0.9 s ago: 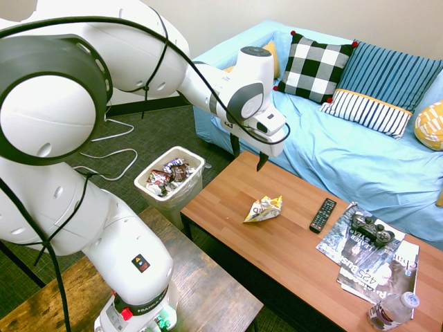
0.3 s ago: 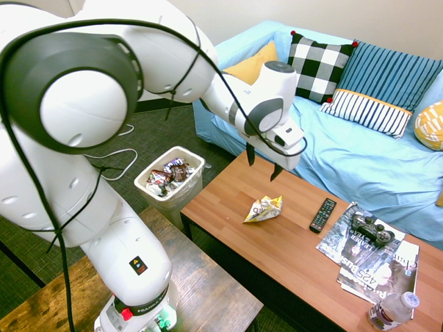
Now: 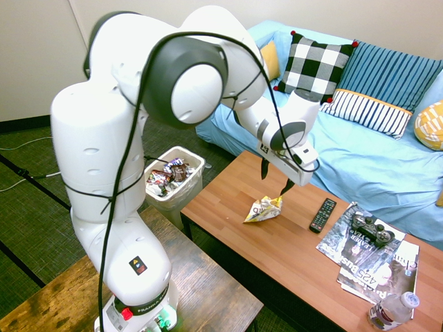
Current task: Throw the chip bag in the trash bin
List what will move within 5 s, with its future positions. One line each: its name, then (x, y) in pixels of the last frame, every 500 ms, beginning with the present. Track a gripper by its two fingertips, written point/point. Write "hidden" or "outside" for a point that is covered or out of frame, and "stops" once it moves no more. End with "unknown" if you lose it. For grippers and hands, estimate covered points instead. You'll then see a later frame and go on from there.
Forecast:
crumpled yellow and white chip bag: (264, 210) (264, 210) (264, 210) (264, 210) (263, 210) (261, 210) (254, 189) (207, 156) (176, 154) (177, 161) (174, 179)
gripper: (282, 192)/(266, 177) (281, 210)/(266, 195) (273, 217)/(259, 202) (269, 218)/(255, 203) (267, 217)/(257, 205) (265, 214)/(262, 210) (265, 194)/(265, 194) (212, 150)/(212, 150) (179, 148)/(179, 148) (180, 150)/(180, 150) (183, 151)/(178, 149)

